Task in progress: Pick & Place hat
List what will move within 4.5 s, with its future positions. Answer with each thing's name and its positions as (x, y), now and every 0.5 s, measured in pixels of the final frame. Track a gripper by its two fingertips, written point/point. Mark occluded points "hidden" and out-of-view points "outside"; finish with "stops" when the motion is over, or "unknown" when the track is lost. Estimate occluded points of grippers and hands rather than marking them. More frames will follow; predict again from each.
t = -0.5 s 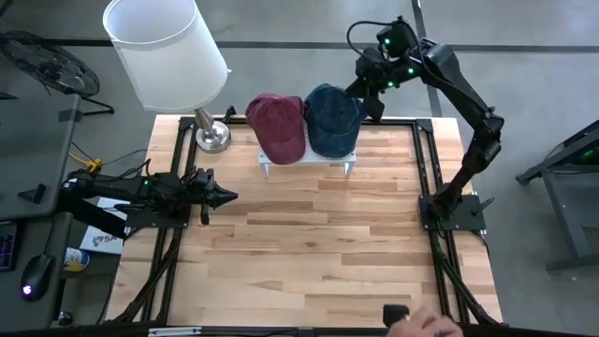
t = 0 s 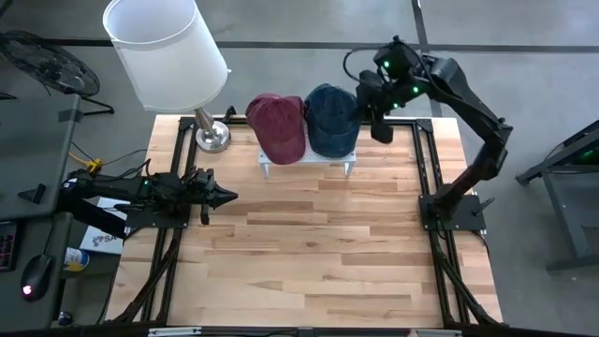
robot's right gripper: (347, 120)/(347, 120) (360, 153)/(360, 153) (374, 176)/(374, 176) (376, 184)/(376, 184) (377, 189)/(377, 189) stops

